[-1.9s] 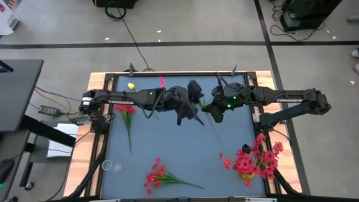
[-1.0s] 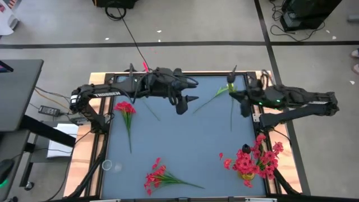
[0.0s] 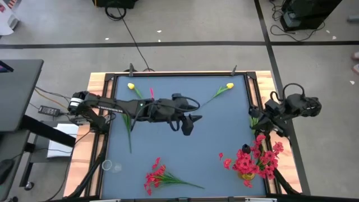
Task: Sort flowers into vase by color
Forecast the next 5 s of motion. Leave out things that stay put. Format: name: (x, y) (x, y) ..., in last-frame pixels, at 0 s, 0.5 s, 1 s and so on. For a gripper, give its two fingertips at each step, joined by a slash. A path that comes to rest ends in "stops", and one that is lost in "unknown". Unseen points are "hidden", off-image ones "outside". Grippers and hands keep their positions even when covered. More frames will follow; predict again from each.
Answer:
black tulip: (255, 120) (258, 124) (256, 134) (256, 145) (257, 149) stops
red flower bunch: (265, 159) (265, 159) (265, 162) (265, 167) (268, 171) (272, 172) (276, 174) (285, 178) (287, 176) stops
robot's left gripper: (197, 108)/(201, 116) (197, 111)/(201, 119) (196, 112)/(200, 120) (196, 111)/(200, 119) (196, 109)/(200, 117) (196, 110)/(200, 118) (195, 108)/(199, 117) (191, 106)/(195, 114) (190, 101)/(195, 107) (190, 94)/(195, 99) (170, 97)/(175, 102)
robot's right gripper: (252, 129)/(252, 129) (258, 134)/(257, 133) (255, 142)/(255, 142) (253, 154)/(253, 154) (256, 159)/(252, 157) (261, 162)/(255, 159) (266, 160)/(256, 156) (270, 151)/(256, 146) (257, 134)/(245, 126) (232, 111)/(230, 105) (208, 100)/(210, 97)

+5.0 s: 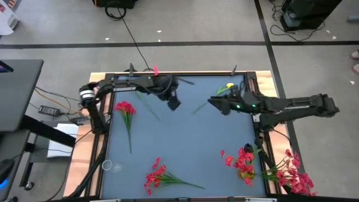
red flower bunch: (126, 118) (126, 118) (126, 118) (129, 117) (132, 116) (147, 111) (145, 128) (116, 151) (108, 155) (100, 159) (107, 153)
robot's left gripper: (170, 97)/(175, 102) (147, 110)/(153, 113) (129, 116)/(136, 119) (124, 120)/(131, 121) (131, 121)/(132, 121) (147, 118)/(148, 118) (142, 136)/(142, 137) (119, 157)/(118, 158) (98, 166)/(97, 166) (104, 164)/(104, 165) (111, 157)/(108, 160)
robot's right gripper: (208, 100)/(210, 97) (198, 98)/(201, 98) (193, 100)/(196, 100) (191, 102)/(195, 102) (191, 105)/(194, 104) (192, 115)/(193, 114) (193, 128)/(193, 126) (194, 116)/(195, 116) (196, 110)/(197, 112) stops

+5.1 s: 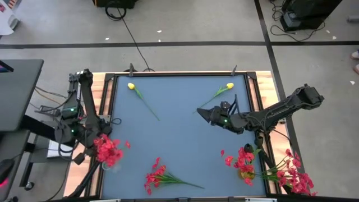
red flower bunch: (165, 178) (165, 178) (165, 178) (165, 178) (165, 178) (165, 178) (165, 178) (165, 178) (167, 178) (165, 166) (174, 147)
robot's left gripper: (112, 156)/(108, 160) (111, 149)/(105, 158) (109, 131)/(105, 137) (110, 113)/(107, 119) (135, 117)/(135, 125) (155, 117)/(156, 124) (158, 120)/(158, 127) (150, 124)/(150, 131) (150, 124)/(150, 131) (151, 119)/(152, 126) (153, 117)/(154, 123)
robot's right gripper: (197, 110)/(197, 111) (196, 112)/(197, 113) (196, 113)/(197, 114) (194, 116)/(195, 116) (194, 131)/(194, 130) (180, 146)/(182, 141) (169, 156)/(171, 151) (172, 179)/(173, 172) (175, 182)/(174, 176) (171, 166)/(171, 165) (180, 141)/(180, 141)

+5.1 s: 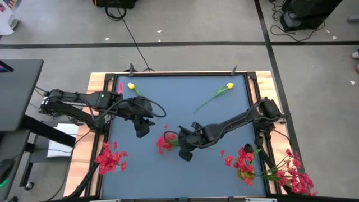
red flower bunch: (176, 143) (180, 140) (182, 139) (182, 133) (178, 126) (179, 122) (179, 120) (179, 120) (177, 115) (177, 111) (172, 109)
robot's left gripper: (153, 117)/(154, 123) (152, 116)/(154, 122) (150, 116)/(152, 123) (151, 114)/(153, 120) (151, 115)/(155, 121) (158, 117)/(161, 123) (173, 116)/(175, 124) (177, 119)/(179, 130) (169, 112)/(172, 123) (175, 108)/(177, 118) (177, 110)/(178, 111)
robot's right gripper: (183, 141)/(184, 141) (177, 148)/(181, 140) (181, 150)/(185, 144) (183, 141)/(184, 141) (174, 128)/(174, 128) (174, 125)/(174, 125) (179, 132)/(179, 132) (179, 130)/(179, 130) (177, 125)/(177, 125) (176, 123)/(176, 123) (175, 119)/(175, 116)

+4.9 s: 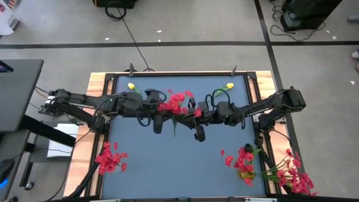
red flower bunch: (177, 108) (150, 110) (129, 112) (116, 117) (116, 120) (121, 120) (126, 120) (129, 123) (121, 130) (100, 133) (88, 135)
robot's left gripper: (177, 109)/(178, 113) (160, 113)/(160, 113) (126, 115)/(126, 116) (118, 120)/(117, 120) (116, 122)/(116, 123) (121, 123)/(121, 123) (128, 123)/(128, 123) (128, 124)/(128, 124) (124, 135)/(124, 135) (101, 133)/(101, 133) (89, 141)/(89, 141)
robot's right gripper: (175, 119)/(175, 117) (174, 119)/(174, 115) (175, 110)/(176, 108) (163, 114)/(164, 112) (154, 120)/(155, 118) (154, 124)/(155, 122) (154, 128)/(155, 126) (154, 127)/(154, 125) (154, 122)/(154, 120) (154, 115)/(155, 113) (154, 114)/(156, 113)

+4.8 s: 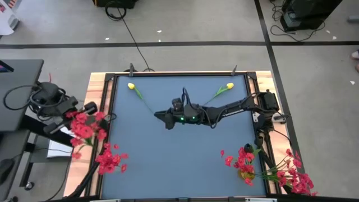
red flower bunch: (87, 132) (90, 139) (92, 147) (94, 148) (96, 149) (98, 153) (99, 157) stops
robot's left gripper: (87, 135)/(87, 135) (88, 144)/(88, 144) (91, 149)/(91, 149) (95, 151)/(91, 152) (98, 149)/(85, 153) (97, 151)/(77, 155) (101, 125)/(83, 136) (114, 103)/(115, 111) (122, 104)/(128, 109) (123, 103)/(130, 107) (121, 102)/(128, 105)
robot's right gripper: (154, 114)/(156, 113) (154, 115)/(156, 114) (154, 115)/(156, 114) (155, 117)/(156, 116) (155, 119)/(157, 118) (157, 123)/(158, 122) (160, 117)/(162, 117) (193, 102)/(197, 102) (213, 95)/(216, 96) (214, 92)/(217, 94) (214, 92)/(214, 93)

